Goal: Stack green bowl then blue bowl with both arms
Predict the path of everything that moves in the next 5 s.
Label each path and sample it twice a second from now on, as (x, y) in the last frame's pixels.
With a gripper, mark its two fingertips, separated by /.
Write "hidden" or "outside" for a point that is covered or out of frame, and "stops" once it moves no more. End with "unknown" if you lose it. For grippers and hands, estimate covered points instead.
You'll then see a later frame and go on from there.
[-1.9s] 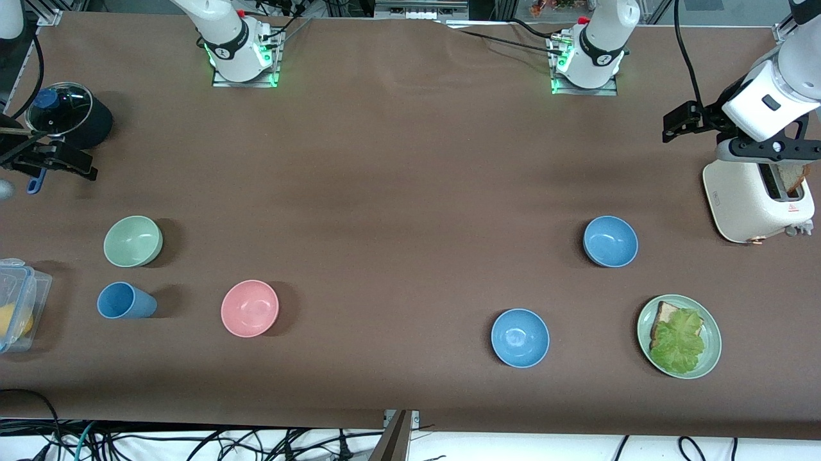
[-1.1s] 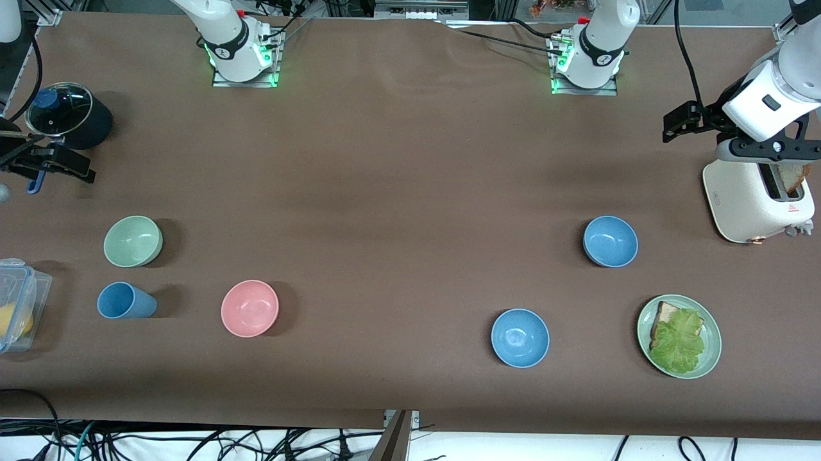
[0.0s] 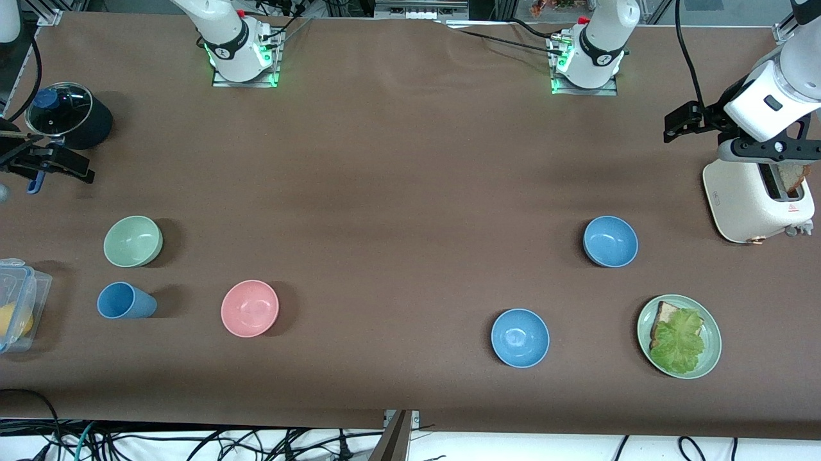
green bowl: (132, 241) (132, 241) (132, 241) (132, 241) (132, 241) (132, 241) (132, 241) (132, 241) (132, 241) (141, 241) (151, 243)
robot's right gripper: (38, 175)/(90, 178) (37, 175)/(89, 178) (36, 175)/(88, 178) (34, 181)/(84, 186) (28, 194)/(72, 204) (47, 219)/(84, 224) (76, 235)/(107, 236) (88, 239)/(117, 239) (103, 242)/(128, 242) (125, 241)/(129, 241) (137, 242)/(138, 242)

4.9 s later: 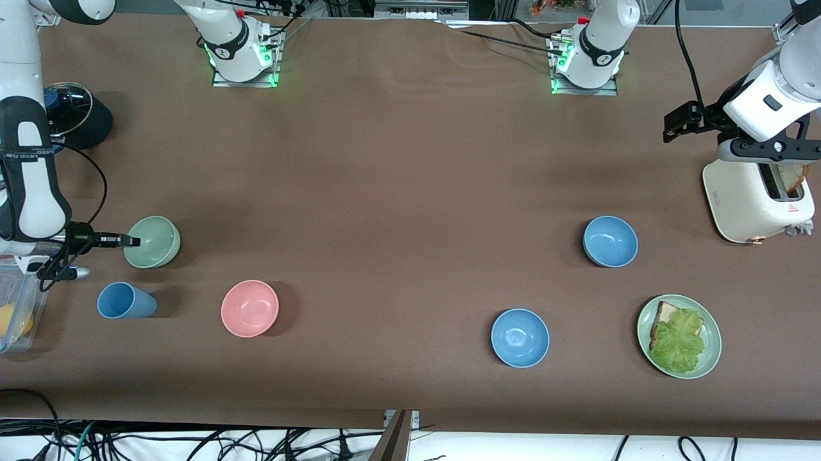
green bowl: (151, 242) (156, 248) (246, 240) (336, 232) (411, 224) (426, 217) (439, 211) stops
robot's left gripper: (666, 137)/(716, 140) (666, 137)/(716, 140) (666, 137)/(716, 140) (666, 137)/(716, 139) (666, 137)/(716, 139) (666, 137)/(716, 139) (665, 137)/(715, 139) (667, 138)/(717, 140) (684, 157)/(732, 155) (694, 188)/(740, 184) (668, 205)/(709, 203)
robot's right gripper: (137, 242)/(138, 242) (138, 248)/(139, 248) (216, 250)/(217, 250) (330, 234)/(331, 234) (393, 219)/(395, 219) (418, 206)/(419, 207) (416, 207)/(417, 207) (413, 209)/(419, 210) (400, 211)/(429, 217) (330, 220)/(369, 222) (219, 243)/(262, 241)

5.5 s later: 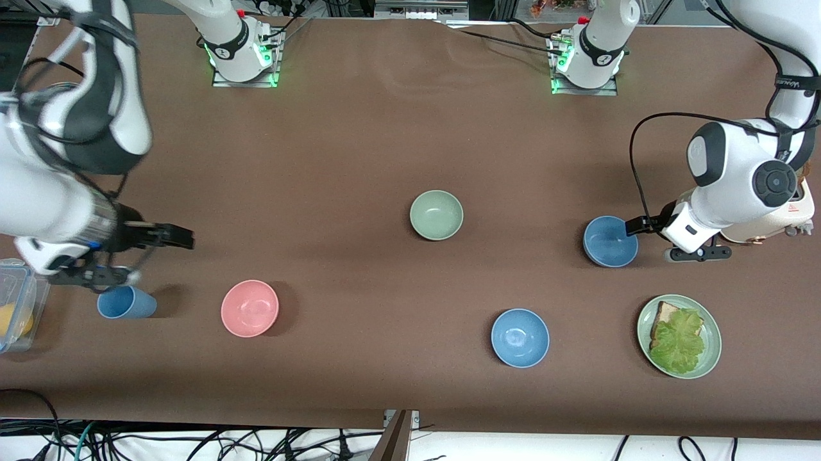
blue bowl: (611, 241) (611, 241) (611, 241) (593, 225) (549, 210) (458, 198) (431, 201) (435, 203) (436, 210) stops
robot's left gripper: (629, 232)/(664, 230) (614, 237)/(647, 238) (618, 239)/(635, 240) (627, 239)/(629, 239) (558, 213)/(560, 214) (470, 198)/(472, 198) (449, 206)/(451, 207) (456, 209)/(458, 209) (456, 210)/(461, 211) (452, 215)/(473, 220) (511, 224)/(546, 226)
robot's right gripper: (146, 244)/(190, 244) (71, 219)/(121, 221) (28, 198)/(81, 202) (29, 186)/(82, 186) (39, 178)/(93, 177) (44, 180)/(97, 179) (49, 183)/(103, 181) stops

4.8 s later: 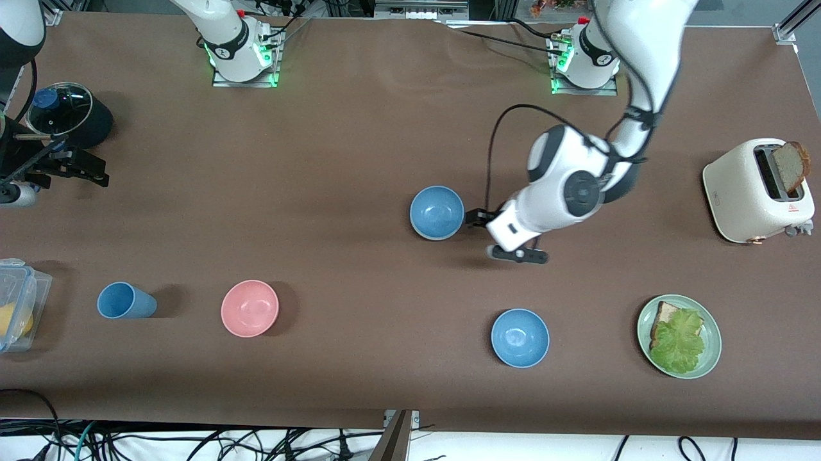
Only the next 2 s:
robot's left gripper: (470, 224)/(503, 229) (559, 204)/(598, 207) (653, 161)/(705, 161) (674, 161)/(725, 161) (673, 163)/(724, 162)

